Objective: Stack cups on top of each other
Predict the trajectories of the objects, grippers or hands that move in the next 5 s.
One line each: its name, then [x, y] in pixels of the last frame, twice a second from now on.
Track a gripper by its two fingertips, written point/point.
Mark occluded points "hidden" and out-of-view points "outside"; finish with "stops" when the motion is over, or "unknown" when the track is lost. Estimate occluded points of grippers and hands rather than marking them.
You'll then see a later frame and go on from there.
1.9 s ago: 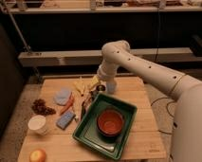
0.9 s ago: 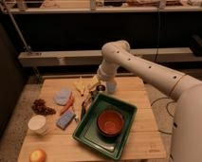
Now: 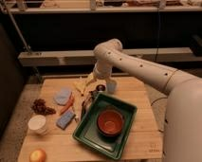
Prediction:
small dark metal cup: [101, 90] [101, 90] [101, 90] [101, 90] [101, 90] [101, 90] [101, 90] [101, 90] [98, 90] [96, 90] [96, 89]
blackened banana peel: [87, 102] [87, 102] [87, 102] [87, 102] [87, 102] [87, 102] [87, 102] [87, 102] [86, 103] [84, 103] [83, 102]
robot's right gripper: [108, 84]/[87, 85] [107, 84]/[87, 86] [104, 86]/[85, 89] [103, 86]/[84, 89] [102, 87]/[84, 90] [100, 87]/[82, 91] [99, 88]/[82, 91] [98, 90]/[82, 92] [93, 92]/[87, 93] [91, 93]/[90, 93] [90, 89]/[89, 89]

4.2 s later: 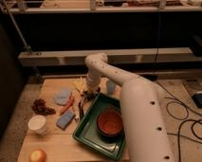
small dark metal cup: [96, 91] [96, 90] [95, 88] [95, 86] [101, 81] [106, 77] [111, 77] [113, 79] [113, 81] [113, 83] [113, 84]
robot's right gripper: [91, 93]/[89, 93] [91, 92]/[90, 92] [89, 87]/[88, 88] [90, 86]/[89, 87] [94, 81]/[93, 81] [101, 77]/[100, 77] [106, 76]/[105, 77] [109, 78]/[108, 79] [111, 80]/[105, 82] [114, 79]/[98, 84] [116, 81]/[99, 86]

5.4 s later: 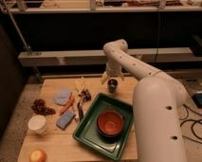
robot's right gripper: [120, 80]/[103, 84] [123, 80]/[105, 83] [123, 81]/[105, 83] [123, 81]/[105, 83] [124, 81]/[106, 82] [126, 80]/[109, 80] [128, 82]/[110, 82] [129, 83]/[111, 83] [128, 84]/[111, 84] [128, 86]/[112, 86] [121, 88]/[114, 88]

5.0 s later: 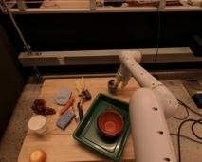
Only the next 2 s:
small dark metal cup: [113, 85] [110, 81] [107, 77] [101, 77] [96, 77]
light blue plastic cup: [113, 86] [110, 83] [107, 79] [101, 79] [96, 79]
robot's right gripper: [121, 88]/[114, 88] [116, 86]/[115, 86] [112, 80]/[111, 80] [104, 78]/[103, 78] [97, 80]/[96, 81]

